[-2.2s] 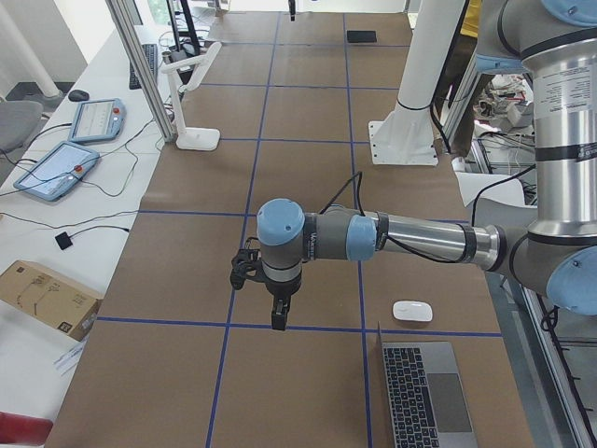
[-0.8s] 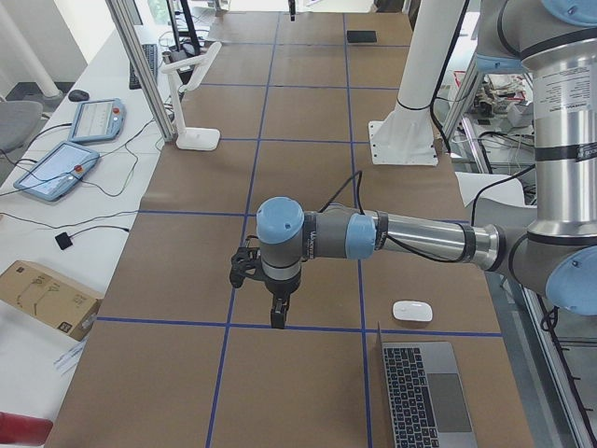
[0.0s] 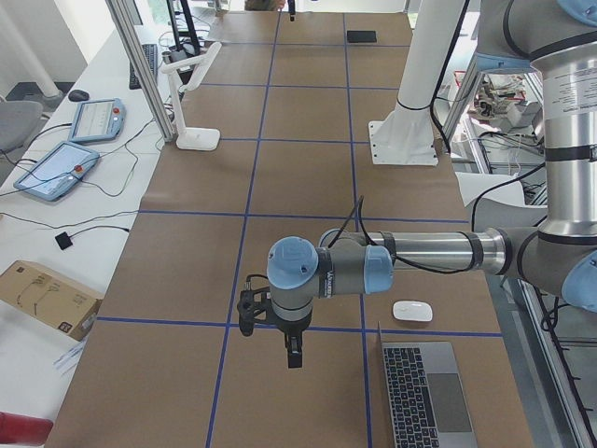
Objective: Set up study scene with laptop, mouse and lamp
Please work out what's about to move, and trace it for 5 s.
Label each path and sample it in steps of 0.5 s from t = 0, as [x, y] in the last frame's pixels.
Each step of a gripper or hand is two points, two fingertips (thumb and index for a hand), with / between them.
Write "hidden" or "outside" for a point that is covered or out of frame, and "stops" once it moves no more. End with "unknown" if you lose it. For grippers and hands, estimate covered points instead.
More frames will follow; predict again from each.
grey laptop: [424, 396] [424, 396] [424, 396] [424, 396] [424, 396] [424, 396] [424, 396] [399, 393] [370, 389] [332, 346] [290, 284]
human hand: outside outside outside [74, 39]/[71, 44] [82, 69]/[81, 75] [88, 90]/[88, 97] stops
robot's left gripper: [295, 363]/[291, 325] [342, 384]/[315, 352] [384, 390]/[346, 370] [406, 385]/[365, 376] [411, 395]/[372, 389] [409, 406]/[376, 401] [392, 406]/[388, 405] [371, 402]/[369, 402] [327, 382]/[325, 381] [269, 318]/[266, 317] [229, 227]/[227, 227]

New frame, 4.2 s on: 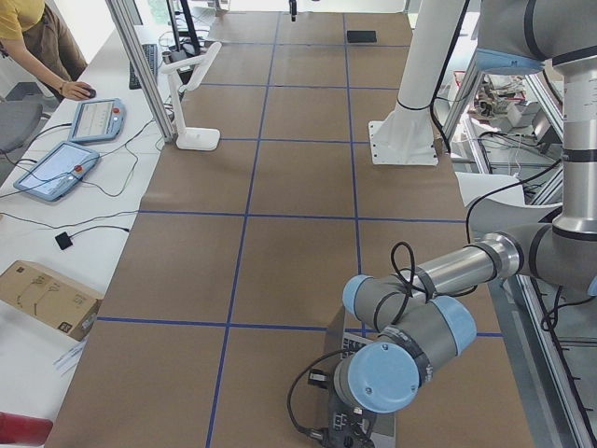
grey laptop: [361, 388] [318, 326] [276, 263] [246, 207] [259, 175] [267, 152] [261, 154] [255, 155] stops
human hand: [91, 88]/[91, 95] [91, 88]/[91, 96] [91, 88]/[91, 96] [94, 84]/[95, 91] [112, 64]/[117, 70] [123, 50]/[131, 54] [118, 50]/[124, 55] [112, 51]/[118, 55] [105, 63]/[108, 68] [97, 78]/[98, 84] [91, 89]/[91, 96]
robot's left gripper: [305, 367]/[303, 366] [254, 287]/[252, 286] [222, 201]/[220, 201] [225, 144]/[223, 144] [241, 116]/[240, 116] [246, 116]/[244, 116] [233, 124]/[231, 124] [230, 126]/[229, 126] [231, 129]/[229, 129] [242, 129]/[220, 124] [247, 120]/[223, 113]

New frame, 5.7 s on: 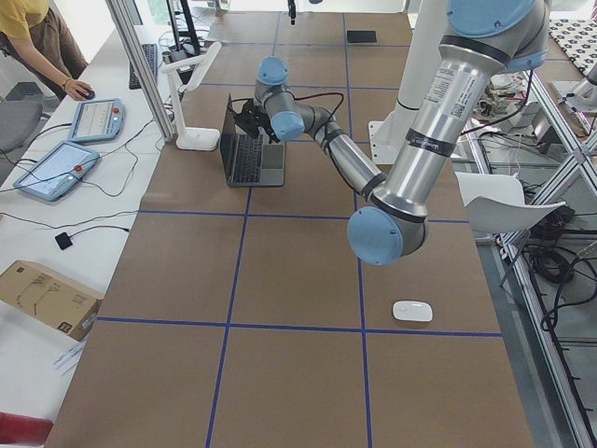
human hand: [91, 89]/[91, 96] [120, 66]/[127, 70] [139, 51]/[151, 52] [139, 51]/[150, 52] [131, 56]/[141, 58] [111, 71]/[116, 76] [91, 86]/[91, 93] [102, 79]/[105, 86] [117, 69]/[122, 75] [119, 68]/[125, 74] [103, 79]/[105, 86]
robot's left gripper: [274, 156]/[257, 137] [275, 214]/[266, 188] [285, 296]/[288, 264] [305, 334]/[306, 299] [315, 340]/[313, 305] [316, 341]/[313, 306] [318, 344]/[316, 309] stops
robot's right gripper: [293, 26]/[291, 19] [293, 26]/[290, 18] [296, 26]/[294, 19] [314, 24]/[311, 18] [330, 25]/[328, 19] [345, 26]/[345, 18] [336, 23]/[343, 17] [333, 19]/[345, 14] [334, 16]/[347, 14] stops

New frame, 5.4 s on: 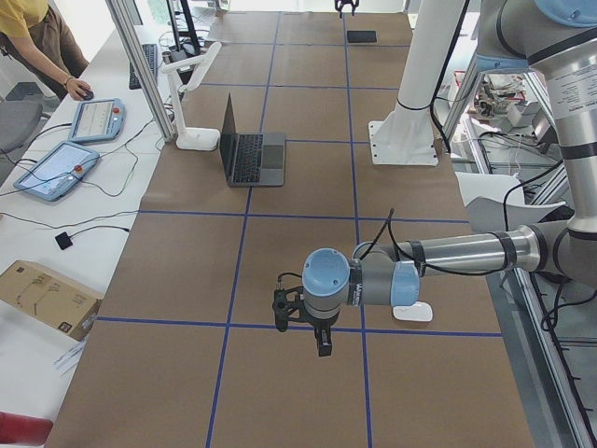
black mouse pad: [361, 36] [361, 36] [361, 36] [361, 36] [361, 36] [363, 36] [365, 36] [357, 38] [336, 42] [316, 50] [300, 65]
human hand: [90, 88]/[88, 96] [88, 54]/[92, 62] outside outside outside outside outside outside outside outside outside
robot's right gripper: [342, 22]/[353, 19] [342, 29]/[353, 26] [338, 34]/[350, 27] [345, 34]/[357, 28] [348, 34]/[359, 28] [349, 34]/[358, 29] [352, 34]/[355, 32] [350, 33]/[350, 33] [335, 33]/[335, 33] [306, 32]/[306, 32] [285, 45]/[285, 45]

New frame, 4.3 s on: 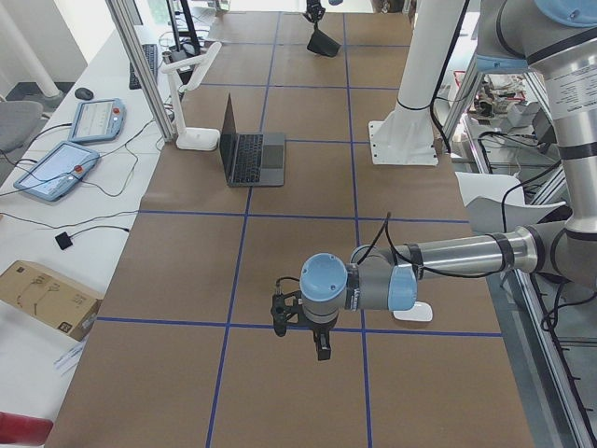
black mouse pad: [323, 44] [306, 59] [290, 74] [281, 83] [280, 88] [280, 90] [280, 91] [280, 91] [275, 91] [275, 95] [276, 99]
robot's right gripper: [318, 32]/[318, 32] [293, 37]/[293, 37] [278, 63]/[278, 63] [276, 69]/[276, 69] [277, 71]/[277, 71] [274, 79]/[274, 79] [271, 82]/[271, 82] [267, 80]/[267, 80] [260, 83]/[260, 83] [260, 93]/[260, 93] [259, 103]/[259, 103]

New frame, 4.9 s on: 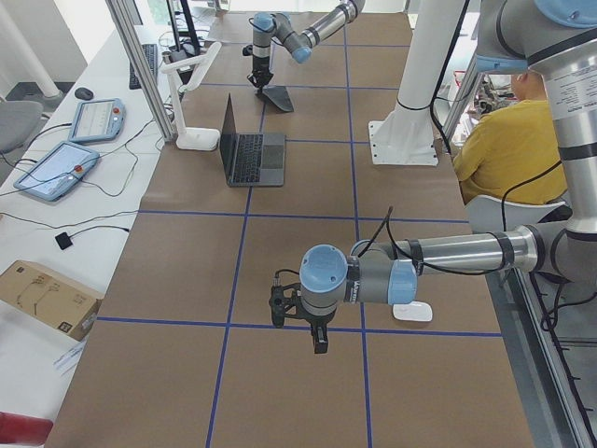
black mouse pad: [276, 98] [275, 102] [273, 107] stops
robot's left gripper: [317, 345]/[314, 310] [318, 347]/[315, 312] [319, 347]/[315, 312] [319, 348]/[315, 313] [317, 347]/[314, 312] [301, 337]/[300, 302] [281, 318]/[284, 284] [279, 289]/[286, 257] [300, 294]/[308, 264] [348, 315]/[352, 285] [374, 327]/[377, 296]
robot's right gripper: [260, 100]/[260, 100] [257, 109]/[257, 109] [256, 109]/[256, 109] [256, 109]/[256, 109] [249, 107]/[259, 106] [248, 99]/[260, 92] [251, 78]/[257, 69] [261, 58]/[262, 48] [270, 47]/[270, 38] [273, 47]/[272, 38] [282, 37]/[281, 27]

